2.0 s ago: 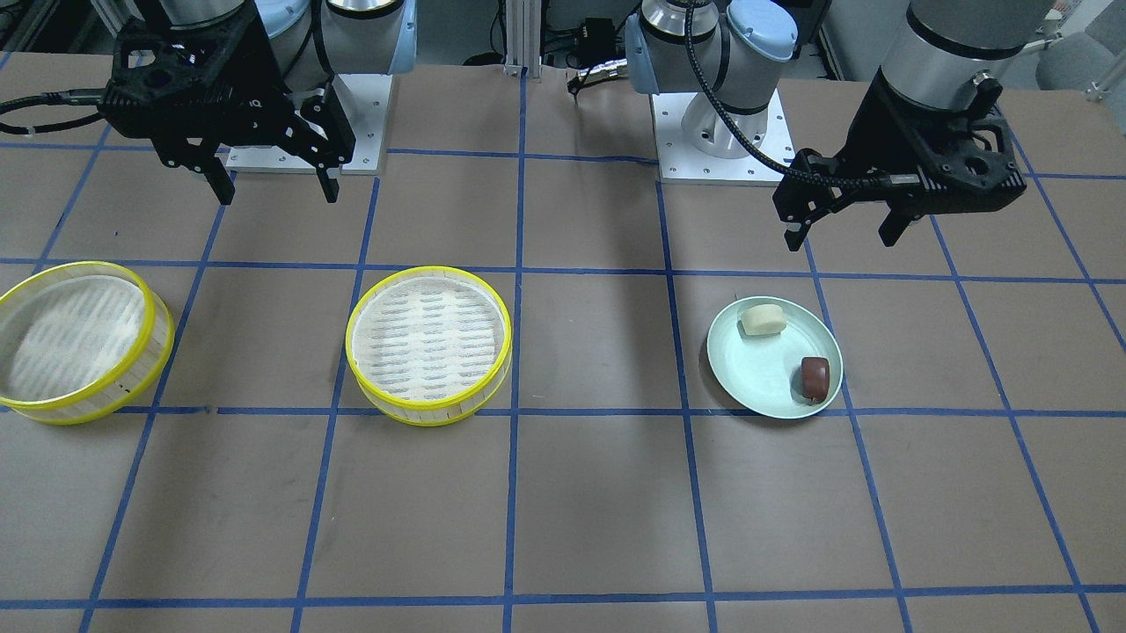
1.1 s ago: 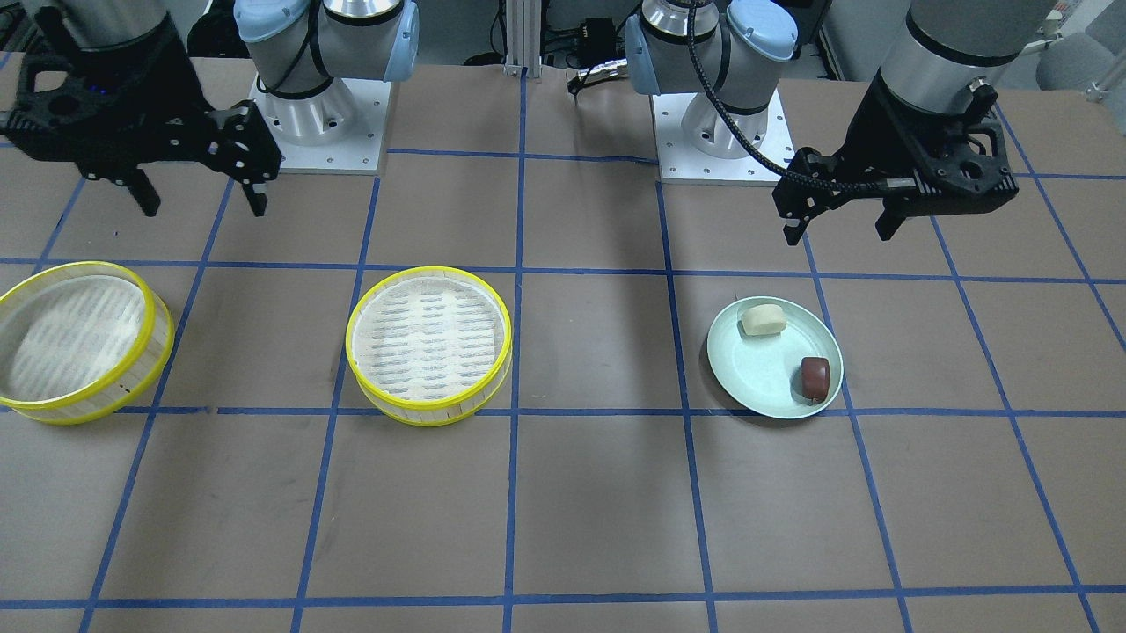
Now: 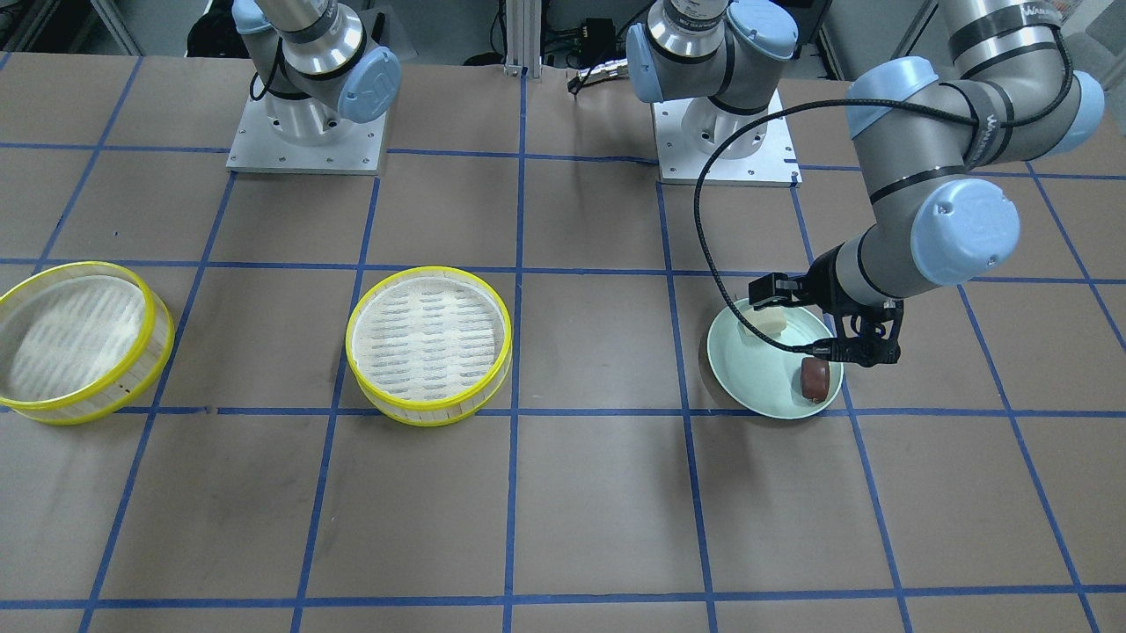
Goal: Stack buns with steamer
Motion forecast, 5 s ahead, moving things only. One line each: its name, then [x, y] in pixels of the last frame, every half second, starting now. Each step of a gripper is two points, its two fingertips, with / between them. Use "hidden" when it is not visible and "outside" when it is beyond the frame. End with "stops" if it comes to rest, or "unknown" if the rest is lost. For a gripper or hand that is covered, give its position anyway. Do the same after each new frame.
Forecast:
yellow-rimmed steamer tray: [77, 343] [77, 344] [77, 344] [100, 343] [148, 339] [195, 335] [228, 331] [238, 328] [249, 325] [257, 323] [284, 321]
white bun: [762, 320] [762, 320] [762, 320] [764, 323] [769, 330] [773, 337] [735, 338] [633, 330] [532, 322] [476, 319] [463, 320]
robot's left gripper: [820, 306]/[758, 304] [806, 322]/[751, 322] [797, 326]/[743, 327] [793, 322]/[742, 323] [771, 324]/[757, 324] [773, 335]/[767, 335] [775, 348]/[771, 348] [687, 346]/[682, 346] [543, 335]/[539, 335] [478, 323]/[473, 322] [477, 327]/[456, 328]
robot's right gripper: outside [9, 359]/outside [5, 371]/outside outside [22, 350]/[15, 351] [87, 338]/[81, 339] [163, 323]/[156, 323] [175, 319]/[169, 318] [175, 319]/[169, 318] [177, 318]/[171, 318] [192, 319]/[186, 319]

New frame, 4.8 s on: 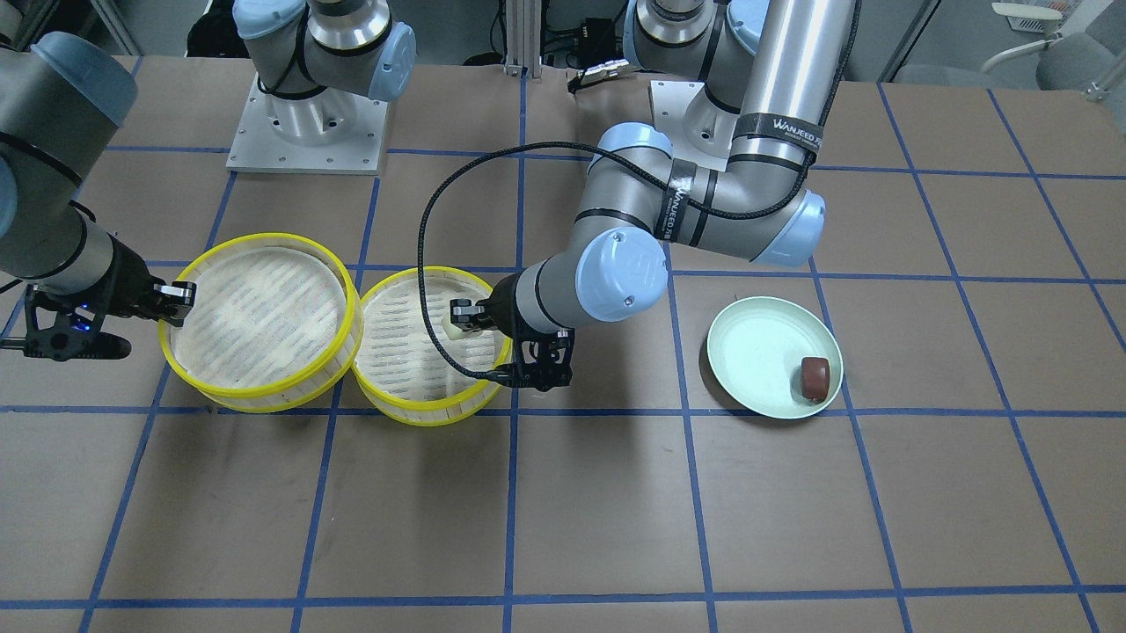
yellow-rimmed steamer tray: [260, 322] [309, 320] [358, 319] [414, 323] stops
brown bun: [815, 378] [815, 378] [815, 378] [815, 378] [815, 378] [815, 378] [815, 378] [807, 377] [793, 376] [773, 373] [621, 330]
robot's left gripper: [471, 324]/[466, 324] [489, 332]/[447, 334] [619, 352]/[553, 356] [791, 340]/[720, 335] [885, 352]/[818, 337] [867, 370]/[807, 355] [843, 376]/[788, 363] [824, 374]/[789, 367] [815, 375]/[806, 373] [771, 365]/[762, 365] [617, 316]/[610, 316]
robot's right gripper: [183, 319]/[176, 319] [204, 320]/[198, 320] [267, 319]/[261, 319] [334, 328]/[328, 329] [338, 332]/[331, 333] [341, 331]/[335, 332] [345, 331]/[339, 332] [347, 332]/[340, 333] [357, 334]/[316, 337] [327, 250]/[237, 253] [306, 187]/[207, 184]

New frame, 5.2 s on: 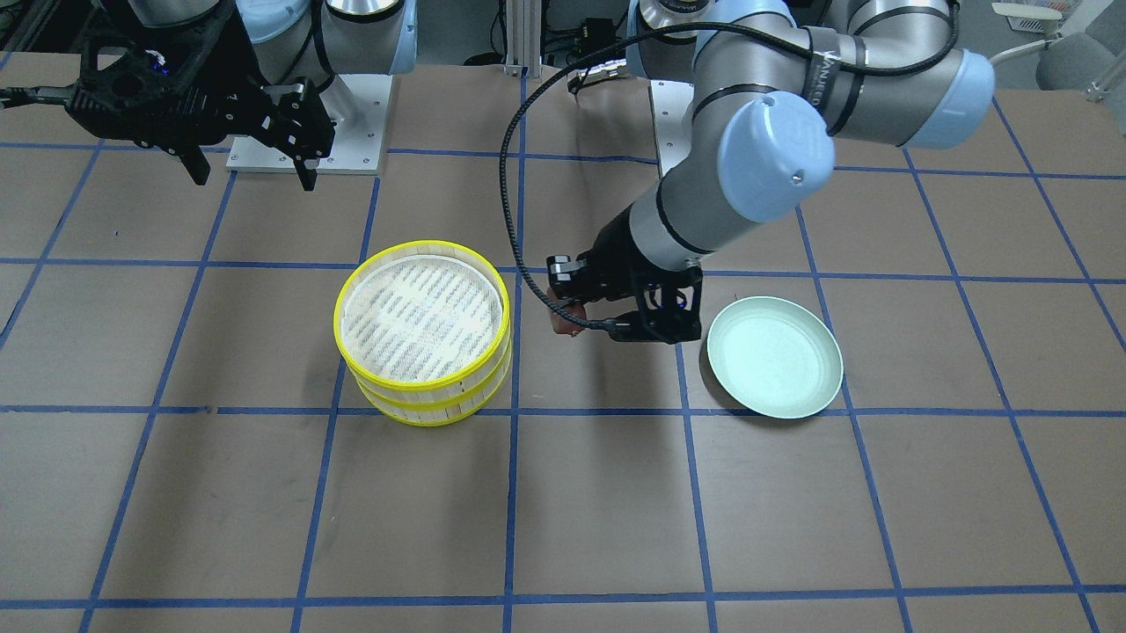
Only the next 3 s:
brown bun: [566, 315] [523, 308] [480, 301] [452, 299] stops
robot's left gripper: [564, 302]/[558, 302] [483, 283]/[477, 282] [480, 288]/[461, 286] [505, 288]/[441, 284] [571, 310]/[502, 309] [755, 312]/[676, 314] [877, 241]/[785, 244]

